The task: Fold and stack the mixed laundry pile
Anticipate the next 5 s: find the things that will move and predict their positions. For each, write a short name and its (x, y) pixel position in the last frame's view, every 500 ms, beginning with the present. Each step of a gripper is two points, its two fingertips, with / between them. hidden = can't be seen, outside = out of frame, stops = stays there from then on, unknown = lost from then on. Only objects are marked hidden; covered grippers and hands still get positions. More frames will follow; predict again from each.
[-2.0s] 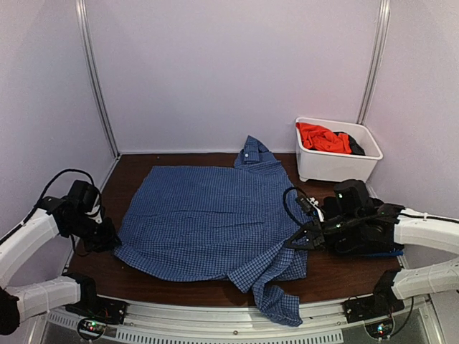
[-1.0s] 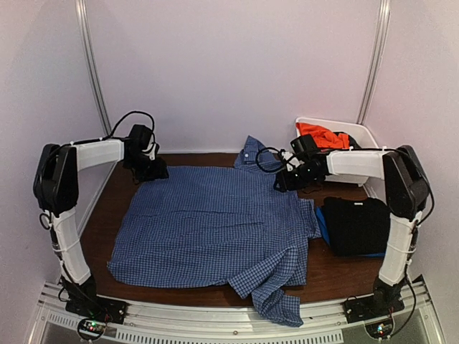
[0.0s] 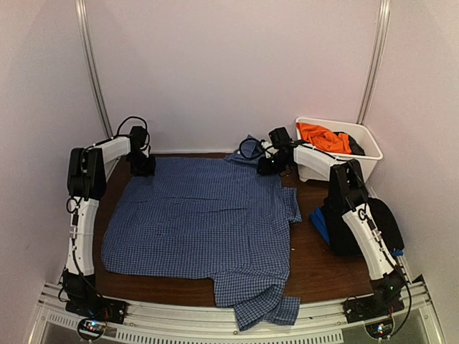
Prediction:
blue checked shirt: (207, 224) (207, 224) (217, 222) (227, 220) (229, 220) (229, 220) (229, 220) (229, 221) (228, 220) (228, 216) (228, 211)
robot's left gripper: (148, 176)/(154, 175) (133, 170)/(148, 167) (139, 213)/(154, 212) (138, 214)/(153, 212) (138, 248)/(153, 246) (132, 272)/(147, 268) (130, 282)/(144, 278) (142, 276)/(148, 274) (138, 276)/(138, 276) (135, 256)/(135, 256) (132, 245)/(139, 242)
robot's right gripper: (260, 172)/(267, 171) (266, 163)/(275, 162) (267, 215)/(275, 213) (283, 196)/(291, 195) (294, 209)/(305, 207) (310, 250)/(322, 250) (313, 265)/(323, 266) (311, 268)/(311, 268) (308, 255)/(308, 255) (306, 232)/(306, 232) (301, 211)/(301, 211)

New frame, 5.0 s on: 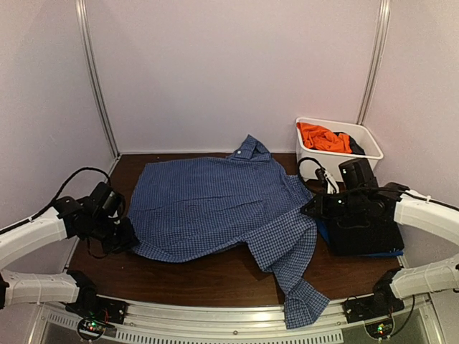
robot's left gripper: (132, 245)/(139, 242) (138, 252)/(151, 244) (142, 254)/(151, 246) (137, 240)/(137, 240) (135, 242)/(145, 234) (151, 251)/(174, 257) (156, 251)/(177, 274) (157, 251)/(173, 273) (140, 254)/(152, 267) (140, 254)/(140, 254) (131, 245)/(131, 245)
robot's right gripper: (301, 211)/(301, 211) (300, 205)/(300, 205) (304, 195)/(304, 195) (298, 196)/(298, 196) (296, 194)/(296, 194) (298, 196)/(298, 196) (298, 195)/(298, 195) (297, 194)/(297, 194) (298, 197)/(298, 197) (298, 196)/(298, 196) (305, 205)/(305, 205)

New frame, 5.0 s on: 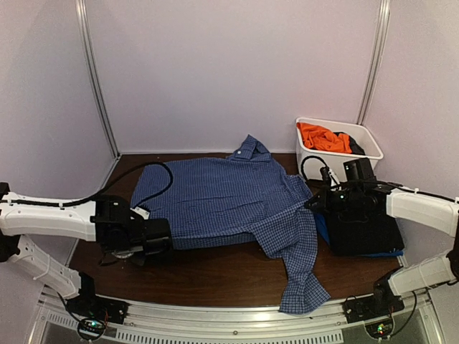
blue checked shirt: (226, 206) (225, 206) (223, 205) (222, 205) (220, 204) (219, 204) stops
robot's left gripper: (131, 246)/(131, 246) (132, 235)/(132, 235) (138, 220)/(138, 220) (137, 219)/(137, 219) (140, 220)/(140, 220) (132, 215)/(140, 222) (130, 204)/(144, 208) (145, 227)/(153, 226) (134, 219)/(145, 217) (143, 199)/(159, 199) (149, 199)/(166, 201)
robot's right gripper: (305, 205)/(305, 205) (300, 203)/(300, 203) (294, 195)/(294, 195) (289, 196)/(289, 196) (288, 198)/(288, 198) (286, 203)/(286, 203) (282, 207)/(282, 207) (279, 210)/(279, 210) (281, 210)/(281, 210) (283, 199)/(297, 200) (285, 277)/(298, 276)

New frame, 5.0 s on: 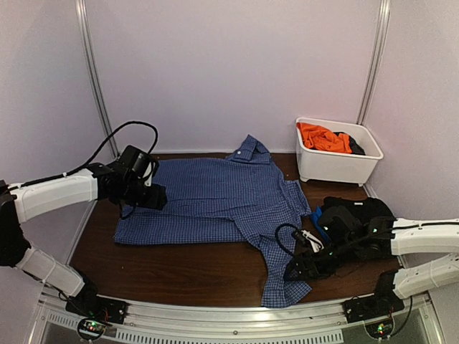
robot's left gripper: (149, 199)/(166, 201) (153, 200)/(171, 204) (171, 196)/(189, 204) (216, 199)/(231, 215) (236, 198)/(239, 201) (228, 154)/(228, 154) (216, 131)/(216, 131) (221, 127)/(221, 127) (211, 168)/(211, 168) (205, 180)/(205, 180) (205, 178)/(205, 178)
robot's right gripper: (284, 280)/(297, 278) (269, 273)/(269, 273) (259, 185)/(259, 185) (254, 174)/(254, 174) (252, 174)/(252, 174) (257, 174)/(258, 179) (267, 181)/(270, 186) (268, 191)/(272, 195) (276, 202)/(281, 204) (285, 215)/(294, 215) (286, 217)/(294, 217)

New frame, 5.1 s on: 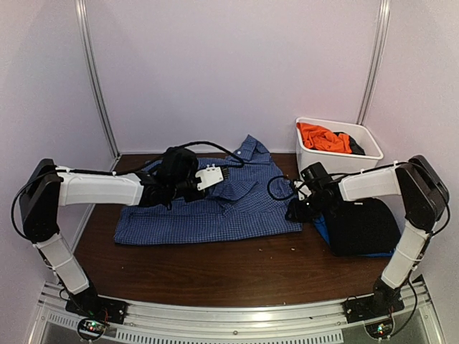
blue checked shirt: (213, 199) (214, 200) (213, 203) (212, 204) (212, 204) (212, 204) (209, 207) (208, 217) (208, 223) stops
robot's left gripper: (205, 178)/(205, 178) (202, 181)/(202, 181) (180, 204)/(180, 204) (152, 191)/(153, 194) (138, 168)/(151, 181) (167, 208)/(177, 210) (151, 232)/(159, 231) (133, 236)/(147, 234) (130, 170)/(144, 166) (128, 164)/(141, 160) (130, 165)/(143, 162)
robot's right gripper: (286, 217)/(293, 217) (292, 218)/(292, 218) (295, 228)/(295, 228) (295, 230)/(295, 230) (289, 210)/(299, 210) (264, 206)/(271, 206) (251, 223)/(258, 222) (259, 238)/(267, 236) (256, 155)/(266, 155) (267, 168)/(277, 168) (264, 168)/(273, 168)

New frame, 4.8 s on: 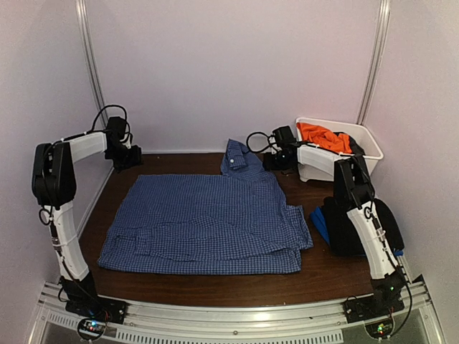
robot's left gripper: (131, 167)/(144, 163) (123, 171)/(136, 169) (129, 176)/(140, 175) (140, 177)/(143, 176) (142, 173)/(142, 173) (141, 170)/(141, 170) (137, 170)/(137, 170) (130, 175)/(130, 175) (121, 190)/(121, 190) (117, 198)/(117, 198) (117, 207)/(117, 207)
robot's right gripper: (265, 165)/(275, 165) (267, 169)/(268, 169) (266, 169)/(266, 169) (266, 169)/(266, 169) (269, 165)/(269, 165) (270, 159)/(270, 159) (273, 157)/(273, 157) (275, 164)/(275, 164) (273, 169)/(273, 169) (273, 194)/(273, 194) (274, 198)/(274, 198)

